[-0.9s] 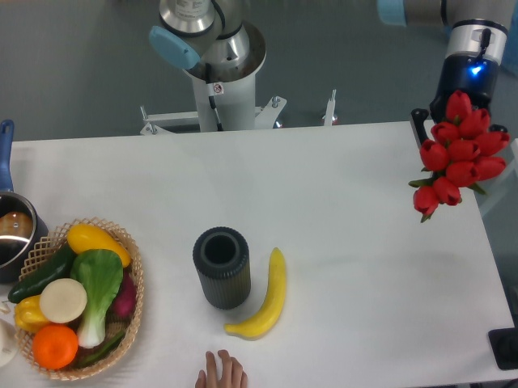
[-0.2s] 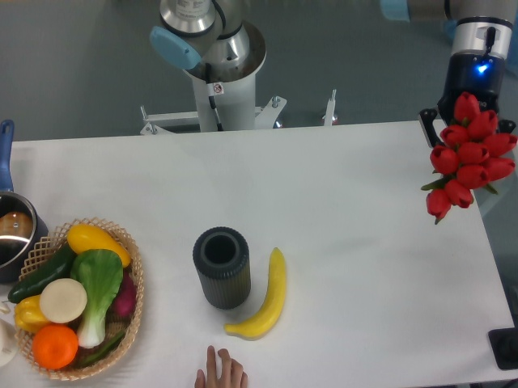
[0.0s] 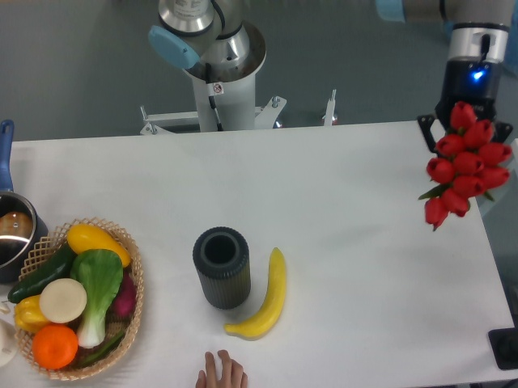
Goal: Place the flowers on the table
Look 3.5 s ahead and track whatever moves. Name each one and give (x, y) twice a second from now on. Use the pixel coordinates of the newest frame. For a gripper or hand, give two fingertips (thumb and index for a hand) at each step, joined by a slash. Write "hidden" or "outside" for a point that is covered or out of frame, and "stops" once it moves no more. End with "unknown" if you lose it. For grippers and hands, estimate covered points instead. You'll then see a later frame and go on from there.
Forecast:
red tulip bouquet: (465, 162) (423, 226) (405, 277) (390, 292) (381, 306) (387, 317) stops
human hand: (202, 371)/(209, 353) (202, 373)/(211, 349) (200, 386)/(208, 377) outside outside outside outside outside
gripper: (464, 181)/(447, 179) (433, 229)/(415, 226) (415, 275)/(398, 270) (409, 289)/(392, 284) (392, 294)/(373, 287) (416, 287)/(368, 270) (477, 237)/(420, 228) outside/(468, 180)

